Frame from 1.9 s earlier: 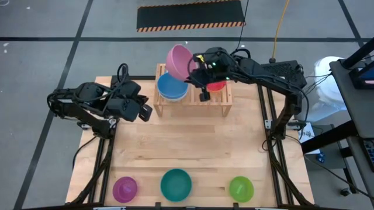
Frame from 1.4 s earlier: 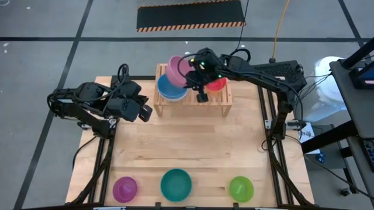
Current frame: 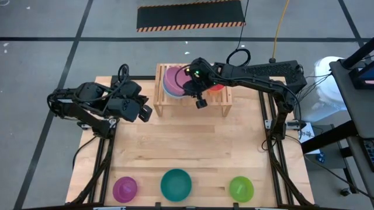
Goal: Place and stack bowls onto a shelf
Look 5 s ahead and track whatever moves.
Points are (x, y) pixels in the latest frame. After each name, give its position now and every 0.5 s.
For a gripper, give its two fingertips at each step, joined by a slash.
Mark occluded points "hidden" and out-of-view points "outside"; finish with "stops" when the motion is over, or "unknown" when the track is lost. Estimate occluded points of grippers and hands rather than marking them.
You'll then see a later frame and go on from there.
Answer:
robot's left gripper: (147, 97)/(148, 99) (147, 97)/(148, 99) (147, 97)/(148, 99) (147, 97)/(149, 98) (167, 96)/(168, 98) (169, 123)/(169, 125) (163, 142)/(163, 144) (166, 159)/(166, 161) (171, 167)/(172, 169) (169, 170)/(170, 172) (168, 170)/(169, 172)
robot's right gripper: (183, 94)/(183, 94) (180, 90)/(179, 87) (181, 90)/(181, 88) (184, 85)/(183, 83) (204, 77)/(204, 74) (228, 95)/(228, 92) (233, 103)/(232, 101) stops

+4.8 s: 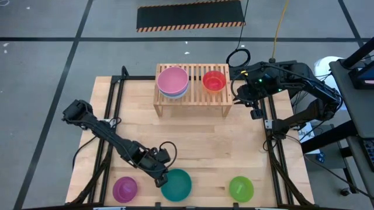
robot's left gripper: (168, 170)/(169, 172) (168, 171)/(169, 173) (169, 172)/(170, 174) (170, 174)/(170, 175) (169, 174)/(170, 176) (171, 177)/(172, 178) (172, 178)/(172, 179) (172, 174)/(173, 176) (173, 172)/(174, 174) (170, 174)/(171, 176) (170, 176)/(171, 178)

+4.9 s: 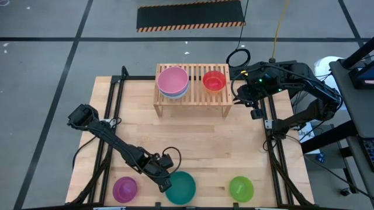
teal bowl: (180, 188) (180, 188) (182, 190) (186, 191) (187, 190) (185, 181) (171, 162) (164, 141) (163, 119) (163, 95) (163, 78)
robot's left gripper: (170, 176)/(171, 178) (170, 176)/(171, 178) (171, 178)/(172, 179) (175, 182)/(176, 184) (177, 180)/(177, 180) (179, 172)/(179, 172) (157, 151)/(157, 151) (148, 130)/(148, 130) (151, 112)/(151, 112) (150, 90)/(150, 90) (146, 73)/(146, 73)
robot's right gripper: (234, 104)/(233, 101) (234, 104)/(233, 101) (234, 104)/(233, 101) (234, 104)/(233, 101) (234, 104)/(233, 101) (234, 104)/(233, 101) (234, 103)/(233, 101) (237, 103)/(236, 100) (240, 102)/(240, 99) stops

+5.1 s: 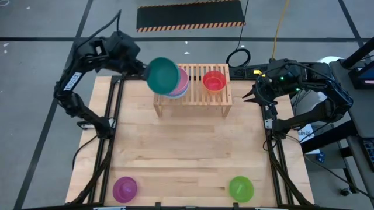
teal bowl: (163, 76) (169, 76) (173, 79) (171, 76) (171, 77) stops
robot's left gripper: (147, 71)/(147, 71) (155, 71)/(155, 71) (159, 73)/(159, 73) (157, 71)/(157, 71) (156, 71)/(156, 71) (156, 75)/(157, 75) (156, 70)/(157, 71) (147, 68)/(148, 69) (132, 73)/(132, 75) (122, 72)/(123, 75) (121, 72)/(122, 75)
robot's right gripper: (243, 101)/(242, 98) (243, 101)/(242, 98) (243, 101)/(242, 99) (243, 101)/(242, 99) (243, 101)/(242, 99) (243, 101)/(242, 99) (243, 97)/(243, 94) (248, 102)/(247, 99) (253, 117)/(253, 117) (261, 132)/(261, 132) (253, 156)/(253, 156)

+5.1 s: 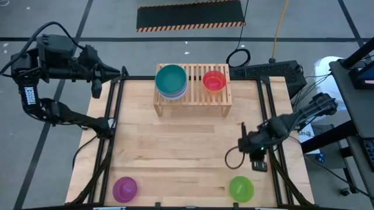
translucent green bowl: (241, 189) (241, 189) (241, 189) (241, 189) (241, 189) (241, 189) (241, 186) (240, 183) (240, 182) stops
robot's right gripper: (251, 161)/(251, 161) (237, 175)/(237, 174) (242, 174)/(242, 171) (241, 176)/(241, 174) (239, 177)/(239, 174) (238, 179)/(238, 176) (241, 180)/(240, 177) (237, 181)/(237, 179) (231, 173)/(231, 171) (239, 172)/(238, 170) (238, 173)/(237, 170)

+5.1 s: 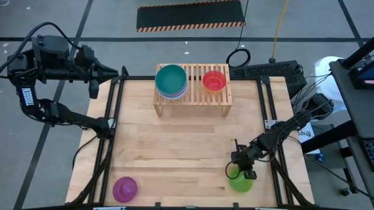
translucent green bowl: (241, 179) (235, 157) (229, 136) (223, 114) (216, 88) (215, 75) (217, 78) (216, 78) (217, 81) stops
robot's left gripper: (118, 72)/(119, 75) (118, 72)/(119, 75) (118, 72)/(119, 75) (118, 72)/(119, 75) (118, 73)/(119, 75) (118, 73)/(119, 74) (118, 73)/(119, 74) (118, 73)/(119, 74) (118, 73)/(119, 74) (119, 77)/(120, 79) (127, 107)/(126, 109)
robot's right gripper: (238, 172)/(238, 170) (235, 171)/(235, 171) (232, 152)/(232, 152) (224, 106)/(224, 106) (216, 77)/(216, 77) (218, 68)/(218, 68) (218, 71)/(218, 71) (217, 71)/(217, 71) (216, 74)/(216, 71) (222, 71)/(222, 67) (241, 69)/(242, 63)

